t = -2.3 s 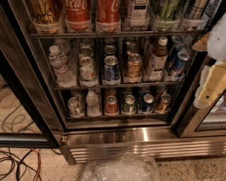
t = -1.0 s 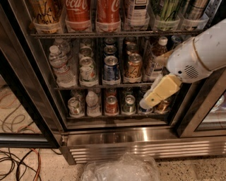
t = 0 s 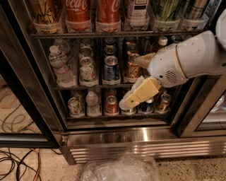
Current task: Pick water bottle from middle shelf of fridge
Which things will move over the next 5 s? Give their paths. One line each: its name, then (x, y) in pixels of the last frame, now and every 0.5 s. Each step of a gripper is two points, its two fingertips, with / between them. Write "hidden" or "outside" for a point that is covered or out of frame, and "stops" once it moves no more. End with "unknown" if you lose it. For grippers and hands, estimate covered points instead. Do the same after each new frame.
robot gripper with yellow fingers: (121, 106)/(135, 60) (101, 109)/(118, 66) (83, 111)/(106, 70) (72, 112)/(99, 73) (64, 116)/(93, 76) (48, 121)/(82, 81) (28, 130)/(72, 89) (8, 135)/(59, 92) (0, 138)/(53, 93) (0, 140)/(49, 94) (4, 139)/(58, 99)

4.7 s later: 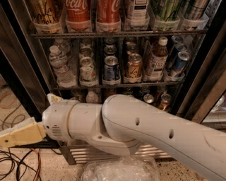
robot gripper with yellow fingers: (0, 141)/(48, 95) (6, 139)/(63, 102) (4, 137)/(70, 103) (0, 137)/(67, 101) (0, 138)/(61, 105) (0, 138)/(59, 109) (0, 136)/(62, 109) (0, 136)/(62, 109) (7, 130)/(70, 104) (20, 120)/(81, 98) (22, 113)/(79, 94)

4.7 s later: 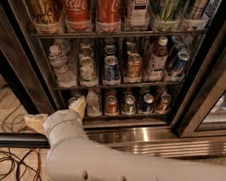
robot gripper with yellow fingers: (25, 117)/(84, 97) (20, 112)/(77, 93) (19, 108)/(75, 92) (22, 102)/(78, 88) (24, 95)/(83, 82) (23, 92)/(83, 79) (23, 86)/(83, 76) (24, 82)/(82, 75) (29, 81)/(82, 75) (37, 79)/(81, 75) (44, 77)/(80, 75)

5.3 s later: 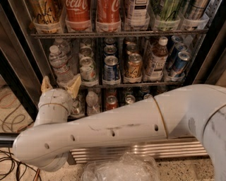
robot gripper with yellow fingers: (46, 76)/(79, 75) (47, 74)/(79, 72) (48, 70)/(79, 68) (48, 68)/(80, 65) (49, 65)/(79, 62) (50, 64)/(77, 61) (50, 65)/(73, 61) (50, 65)/(72, 62) (50, 66)/(72, 62) (51, 65)/(72, 61) (50, 63)/(71, 59)

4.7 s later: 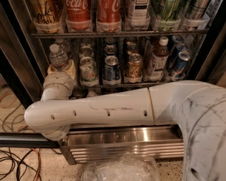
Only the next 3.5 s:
clear water bottle with white cap: (61, 64) (60, 61) (58, 61) (57, 62) (58, 65) (62, 68) (66, 70) (69, 72)
robot gripper with yellow fingers: (51, 64)/(72, 60) (50, 62)/(71, 58) (48, 62)/(69, 57) (47, 63)/(69, 57) (47, 66)/(69, 60) (49, 68)/(73, 63) (52, 71)/(77, 65) (54, 73)/(79, 67)

